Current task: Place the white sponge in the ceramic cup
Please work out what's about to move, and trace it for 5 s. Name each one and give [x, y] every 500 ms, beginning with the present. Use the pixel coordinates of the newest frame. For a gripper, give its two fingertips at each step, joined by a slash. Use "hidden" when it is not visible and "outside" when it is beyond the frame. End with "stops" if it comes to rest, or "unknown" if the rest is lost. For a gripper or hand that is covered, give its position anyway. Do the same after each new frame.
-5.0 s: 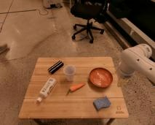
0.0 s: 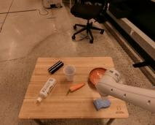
blue sponge: [102, 103] [102, 103] [102, 103] [102, 103] [102, 103] [102, 103] [101, 101] [100, 99] [98, 97] [97, 95] [96, 93]
robot's right gripper: [103, 100]/[95, 87] [102, 100]/[94, 87] [102, 100]/[94, 88] [101, 100]/[93, 87] [101, 100]/[93, 88] [106, 105]/[97, 92] [108, 108]/[99, 95] [108, 109]/[99, 97] [104, 103]/[102, 100] [101, 96]/[100, 95] [99, 91]/[98, 90]

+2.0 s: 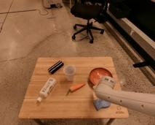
blue sponge: [102, 103] [102, 103] [101, 101] [100, 99] [98, 97] [97, 95] [96, 93] [94, 90] [93, 88] [91, 85] [89, 83]
robot's right gripper: [101, 100]/[93, 88] [106, 105]/[97, 92] [108, 108]/[99, 95] [108, 109]/[99, 97] [104, 103]/[102, 100] [101, 96]/[100, 95] [99, 91]/[98, 90] [96, 87]/[95, 86] [93, 82]/[92, 82] [88, 80]/[87, 79] [86, 76]/[85, 75]

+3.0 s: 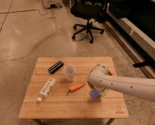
blue sponge: [96, 93] [94, 90] [93, 88] [91, 85] [89, 83] [87, 80] [85, 77] [83, 75] [82, 72] [80, 69] [78, 67]
robot's right gripper: [99, 91]/[98, 90] [96, 87]/[95, 86] [93, 82]/[92, 82] [88, 80]/[87, 79] [86, 76]/[85, 75] [85, 73]/[84, 72] [84, 71]/[83, 70] [84, 69]/[83, 68] [83, 68]/[82, 67] [83, 67]/[82, 66] [83, 66]/[82, 65]

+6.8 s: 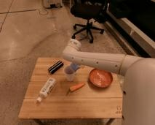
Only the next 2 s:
blue sponge: [76, 66] [70, 67] [69, 68] [69, 70] [68, 71]
robot's right gripper: [80, 65]/[79, 64] [75, 66]/[74, 65] [75, 68]/[70, 63] [77, 71]/[67, 61] [76, 73]/[65, 63]

